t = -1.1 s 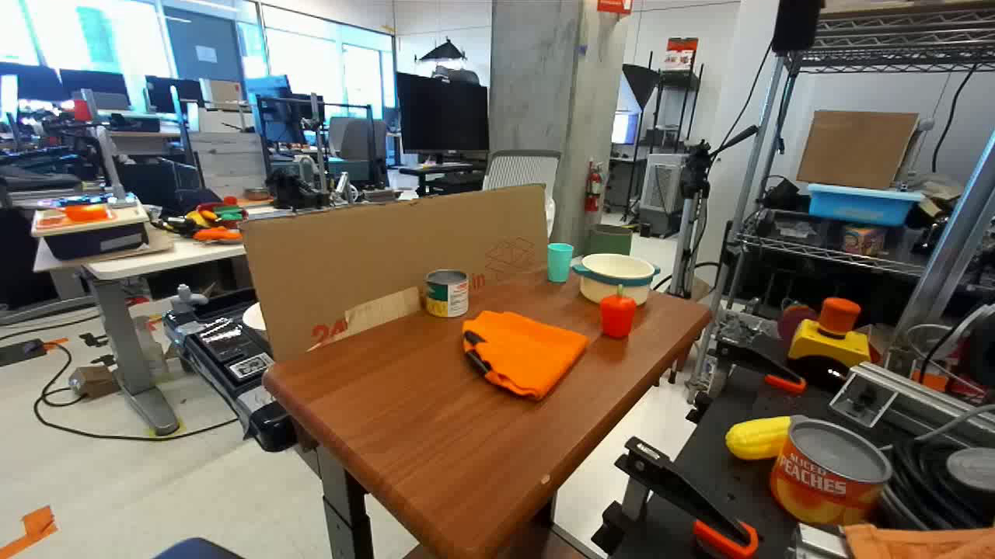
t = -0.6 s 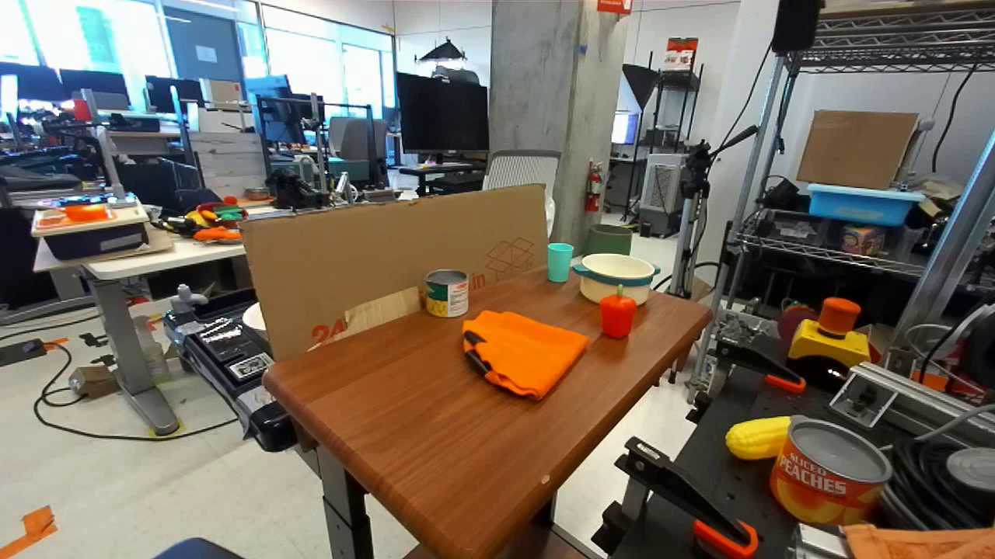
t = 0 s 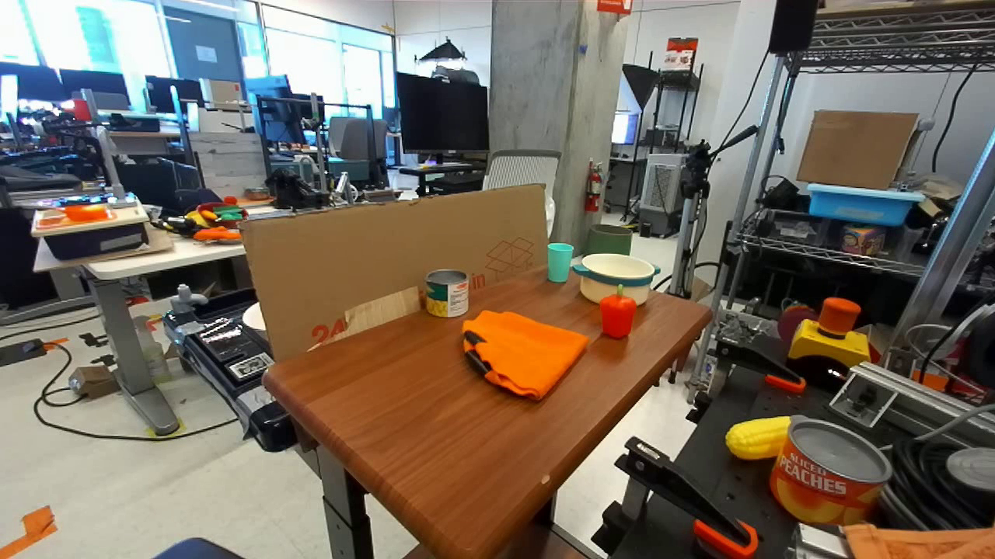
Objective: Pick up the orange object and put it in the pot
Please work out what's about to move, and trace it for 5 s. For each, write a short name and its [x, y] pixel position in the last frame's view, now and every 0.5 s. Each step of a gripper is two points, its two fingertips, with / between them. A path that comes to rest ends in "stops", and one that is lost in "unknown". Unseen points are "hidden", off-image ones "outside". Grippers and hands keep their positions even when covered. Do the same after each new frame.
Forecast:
orange bell pepper: [617, 315] [617, 315] [617, 315] [617, 315] [617, 315] [617, 315] [617, 315] [617, 315] [617, 315] [607, 292] [597, 224]
gripper: [791, 48]/outside [712, 104]/[673, 84] [646, 159]/[588, 160] [630, 193]/[575, 204] [644, 213]/[595, 231] [648, 251]/[605, 273] [635, 276]/[598, 299] [632, 289]/[599, 314] [629, 310]/[609, 327] [617, 291]/[601, 304] [609, 228]/[591, 232]

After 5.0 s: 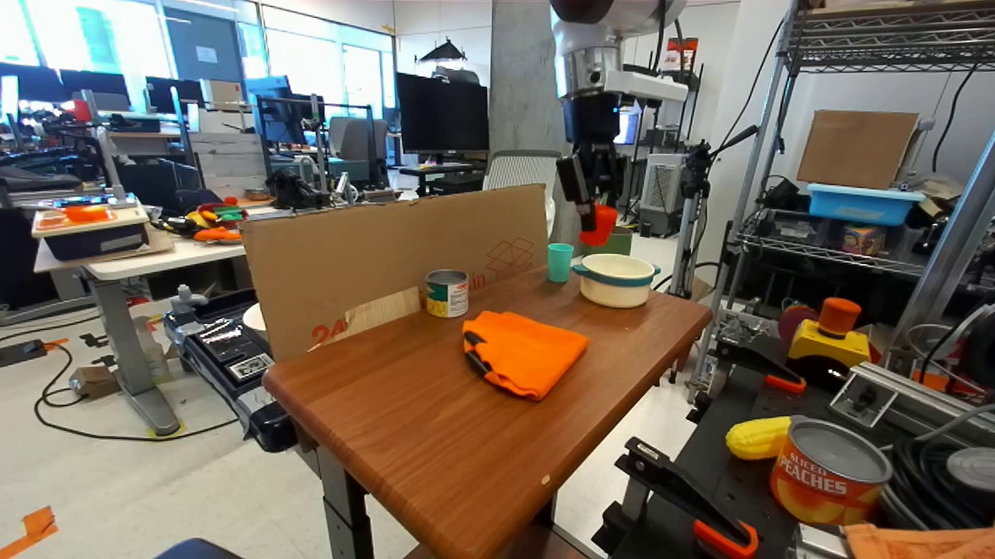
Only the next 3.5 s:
orange bell pepper: [597, 224] [605, 205] [612, 230] [617, 261] [617, 269] [615, 275] [608, 278] [606, 281]
gripper: [609, 228]/[591, 232] [618, 209]/[598, 211] [624, 235]/[601, 239] [631, 264]/[608, 269] [626, 276]/[603, 283] [633, 274]/[605, 283] [635, 253]/[595, 263] [636, 215]/[596, 220]

